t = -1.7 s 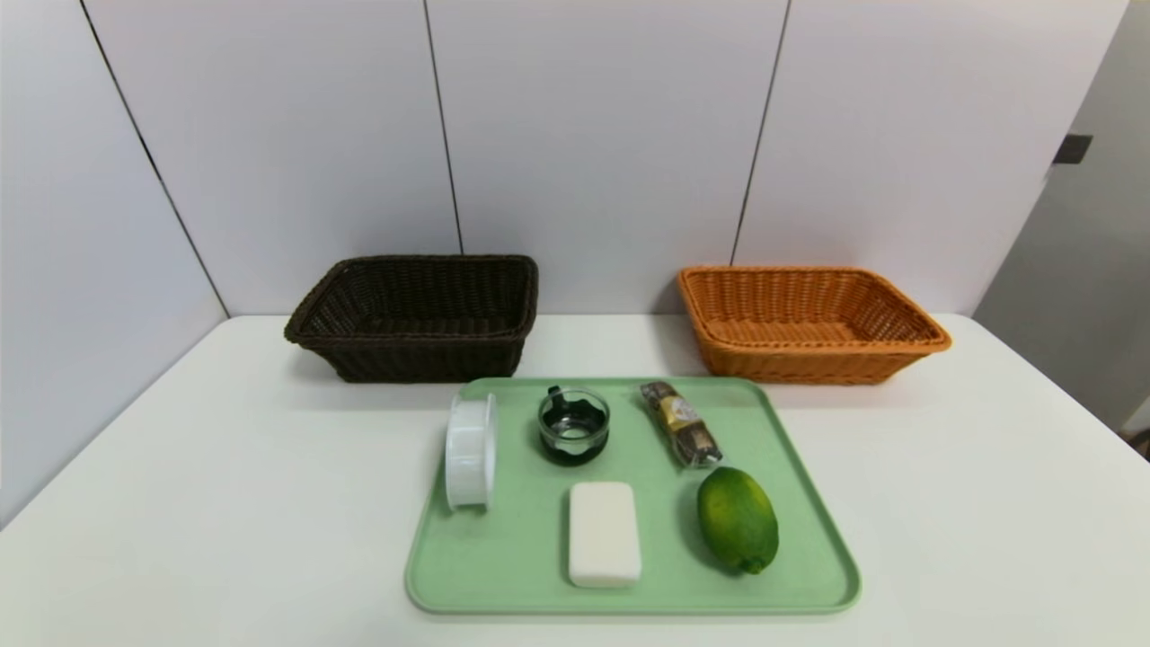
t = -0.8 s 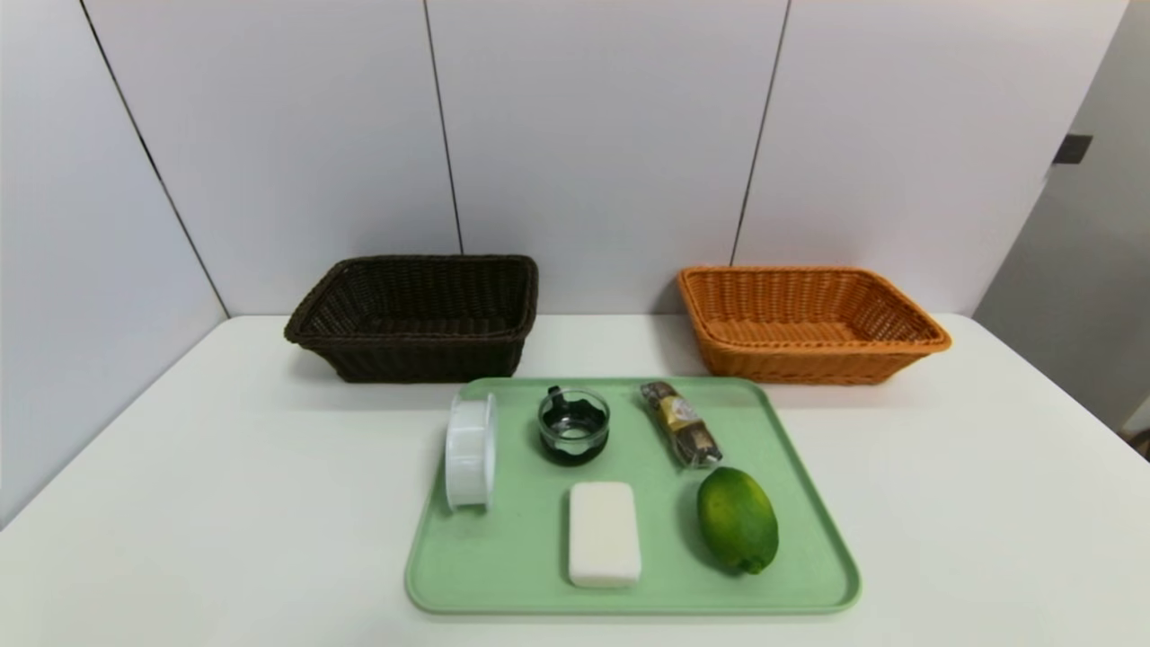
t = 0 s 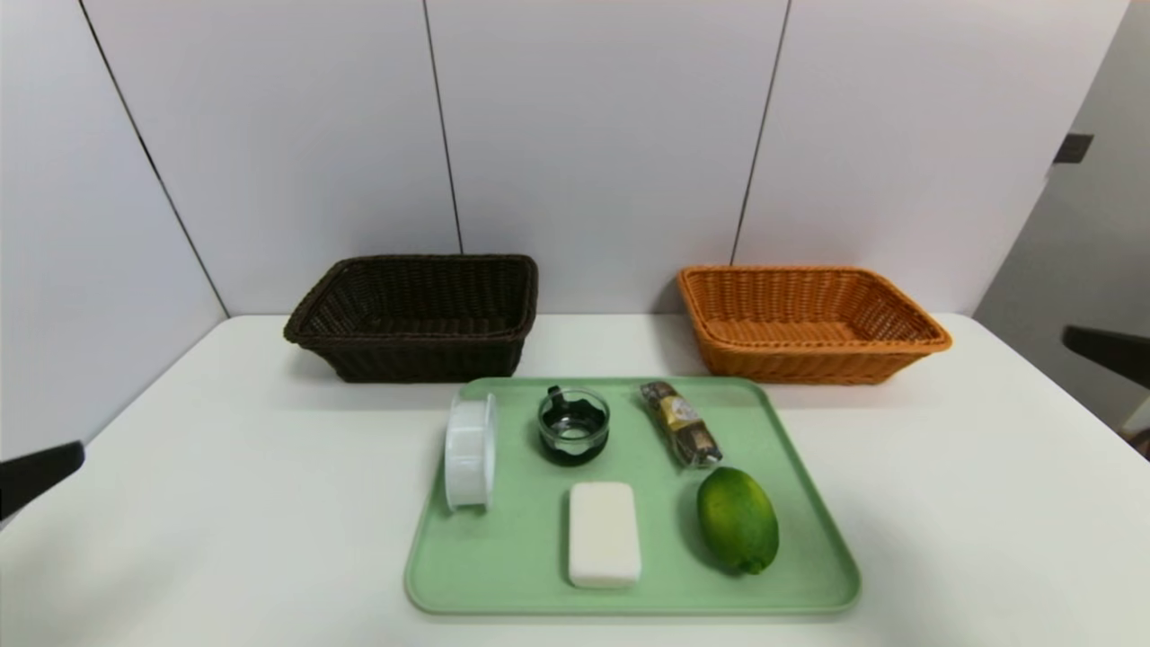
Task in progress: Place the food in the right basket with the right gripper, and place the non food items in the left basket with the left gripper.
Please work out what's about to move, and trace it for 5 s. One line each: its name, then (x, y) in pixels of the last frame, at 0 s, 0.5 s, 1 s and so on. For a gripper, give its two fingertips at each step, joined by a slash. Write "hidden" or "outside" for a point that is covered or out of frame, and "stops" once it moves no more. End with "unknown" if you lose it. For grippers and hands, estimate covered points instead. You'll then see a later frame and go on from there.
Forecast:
green lime: (739, 521) (739, 521) (739, 521) (739, 521) (739, 521) (739, 521) (739, 521) (739, 518) (741, 348) (752, 261) (766, 286)
robot's left gripper: outside/(82, 439) (146, 373)/(250, 366) (228, 375)/(328, 359) (227, 400)/(335, 395) (258, 402)/(363, 399) (269, 410)/(372, 407) (270, 411)/(373, 408) (269, 412)/(372, 407) (261, 424)/(366, 419) (262, 434)/(366, 431) (268, 440)/(371, 437)
robot's right gripper: (1045, 340)/(1144, 325) (715, 308)/(808, 309) (684, 397)/(782, 390) (688, 448)/(787, 442) (695, 486)/(799, 483) (680, 509)/(785, 511) (687, 526)/(781, 525) (703, 522)/(764, 522) (687, 343)/(745, 358) (739, 226)/(779, 251) (757, 279)/(792, 301)

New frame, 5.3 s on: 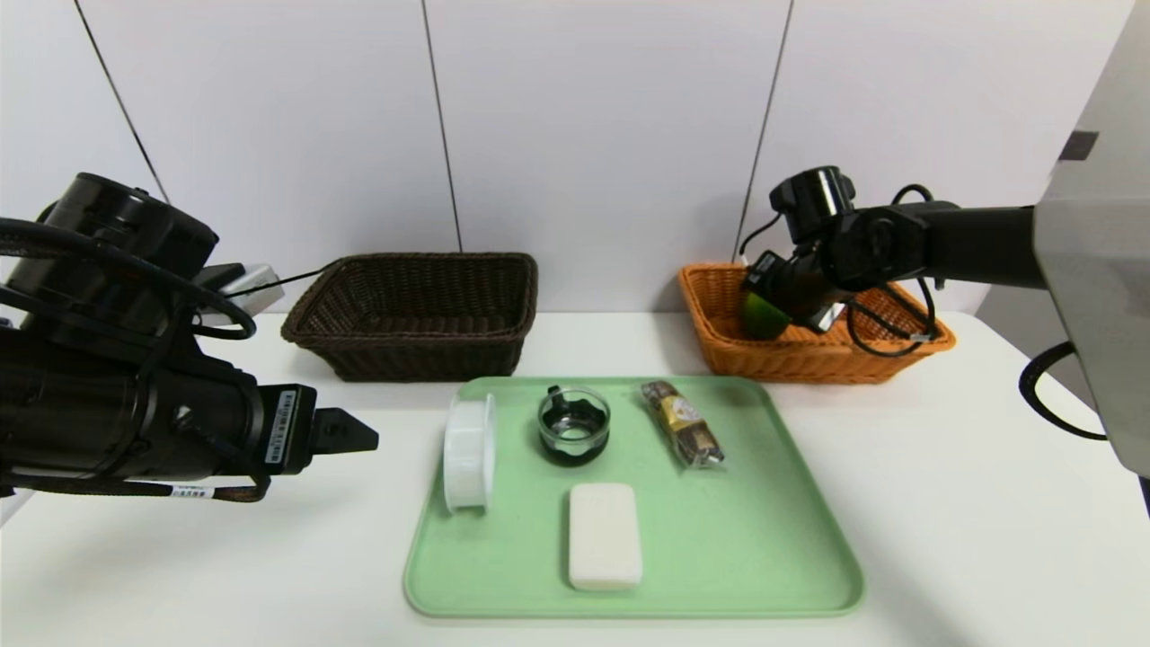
wrapped brown snack: (681, 424) (681, 424) (681, 424) (681, 424) (681, 424) (681, 424) (681, 424) (681, 424) (682, 422) (687, 373) (697, 271)
robot's left gripper: (267, 442)/(371, 439) (261, 438)/(366, 432) (214, 438)/(324, 433) (191, 443)/(302, 449) (187, 437)/(299, 441) (193, 433)/(305, 438) (214, 437)/(323, 443) (242, 427)/(347, 432) stops
robot's right gripper: (751, 289)/(797, 318) (751, 260)/(817, 286) (704, 292)/(798, 301) (707, 354)/(811, 345) (728, 419)/(823, 402) (673, 428)/(760, 411) (641, 423)/(721, 406) (639, 429)/(716, 414) (665, 430)/(690, 426) (673, 413)/(679, 412) (662, 293)/(668, 294)

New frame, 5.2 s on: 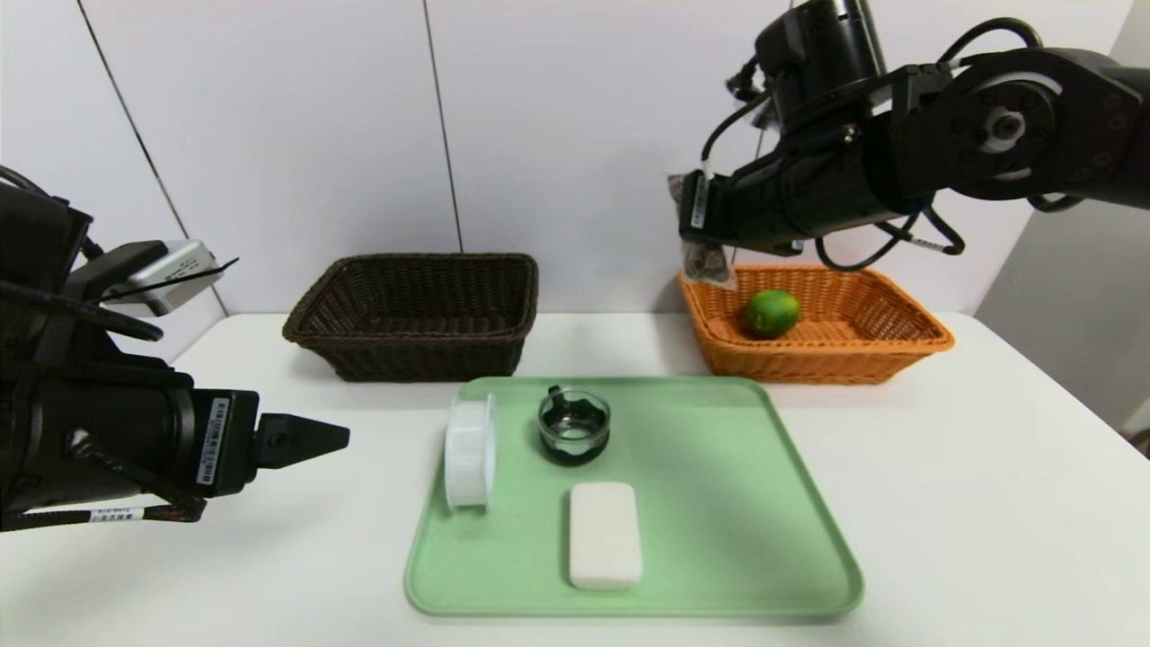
wrapped brown snack: (701, 230) (792, 238) (840, 266) (843, 297) (830, 322) stops
robot's left gripper: (236, 428)/(342, 433) (241, 428)/(346, 433) (241, 429)/(346, 433) (243, 429)/(348, 433) (244, 414)/(349, 417) (247, 388)/(359, 389) (317, 368)/(442, 372) (397, 391)/(509, 404) (406, 413)/(513, 429) (419, 441)/(523, 451) (425, 454)/(523, 462)
robot's right gripper: (695, 233)/(701, 234) (799, 231)/(804, 233) (839, 264)/(844, 265) (842, 294)/(856, 298) (843, 277)/(897, 287) (868, 252)/(954, 271) (895, 344)/(1014, 356) (937, 395)/(1072, 405) (896, 382)/(1006, 365) (910, 389)/(1022, 372) (919, 398)/(1033, 381)

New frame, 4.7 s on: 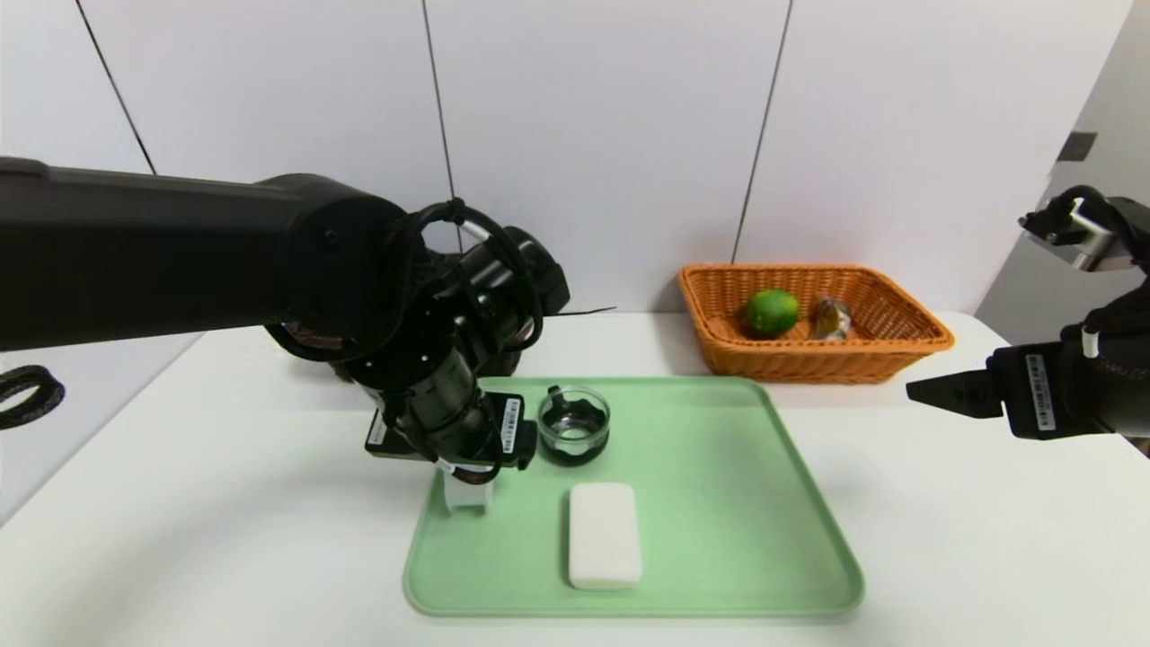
white round dish: (471, 451) (471, 451) (469, 448) (448, 391) (407, 289) (381, 238) (368, 259) (364, 288) (363, 304) stops
robot's left gripper: (417, 450)/(519, 458) (447, 454)/(511, 459) (459, 457)/(490, 459) (460, 418)/(494, 418) (410, 292)/(448, 286) (361, 234)/(392, 229) (358, 263)/(385, 260) (354, 287)/(379, 285) (359, 313)/(382, 312) (343, 312)/(388, 309) (305, 233)/(380, 228)
robot's right gripper: (917, 394)/(1031, 378) (923, 408)/(1036, 391) (935, 414)/(1050, 397) (934, 413)/(1049, 395) (921, 413)/(1034, 395) (906, 403)/(1017, 386) (901, 408)/(1011, 391) (888, 413)/(995, 395) (887, 414)/(994, 396) stops

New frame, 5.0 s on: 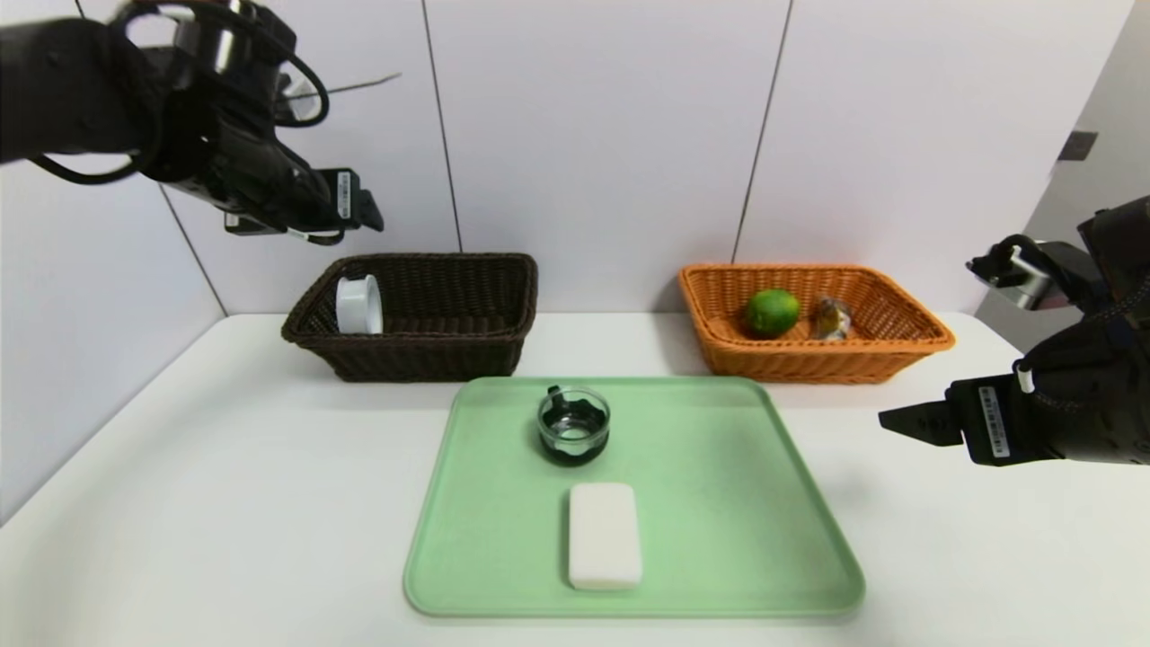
dark glass cup: (573, 426) (573, 426) (573, 426) (573, 426) (573, 426) (573, 426) (573, 426) (572, 426) (561, 430) (520, 354) (478, 279)
robot's left gripper: (305, 233)/(380, 228) (364, 308)/(475, 283) (414, 366)/(533, 348) (450, 393)/(560, 388) (478, 399)/(571, 399) (479, 406)/(566, 409) (488, 414)/(572, 418) (509, 421)/(554, 424) (529, 423)/(534, 423) (544, 381)/(549, 381) (489, 211)/(495, 211)
robot's right gripper: (889, 422)/(996, 404) (894, 428)/(1002, 409) (917, 443)/(1028, 423) (908, 398)/(1018, 385) (900, 397)/(1010, 389) (902, 411)/(1011, 402) (902, 411)/(1012, 403) (904, 413)/(1014, 405) (907, 413)/(1018, 404) (907, 423)/(1017, 414) (908, 441)/(1018, 431)

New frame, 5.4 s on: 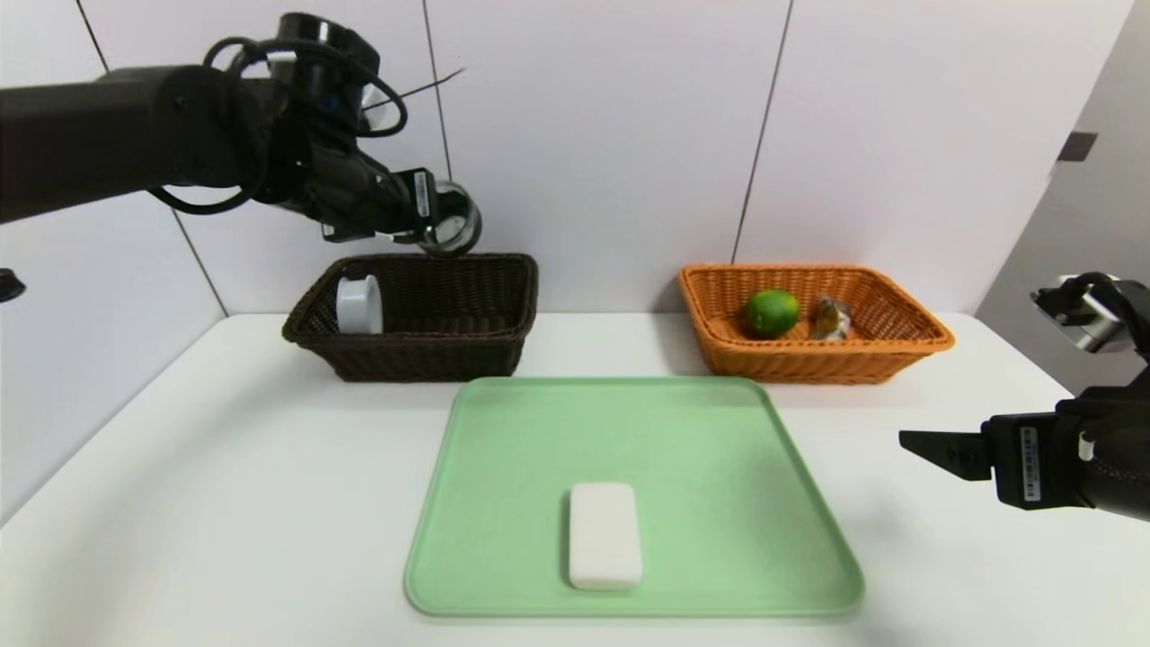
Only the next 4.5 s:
dark glass cup: (446, 219) (437, 264) (428, 309) (426, 313) (426, 313) hidden hidden hidden hidden hidden
robot's left gripper: (418, 222)/(423, 221) (406, 291)/(410, 291) (407, 315)/(414, 314) (388, 307)/(431, 299) (402, 247)/(474, 238) (465, 358)/(576, 347) (475, 413)/(590, 417) (514, 429)/(628, 448) (532, 440)/(645, 471) (562, 476)/(682, 476)
robot's right gripper: (909, 441)/(1019, 431) (908, 445)/(1018, 436) (902, 449)/(1011, 438) (901, 459)/(1009, 447) (904, 467)/(1012, 455) (888, 438)/(991, 429) (888, 309)/(982, 296) (922, 284)/(1024, 271) (934, 315)/(1040, 304) (938, 339)/(1044, 327)

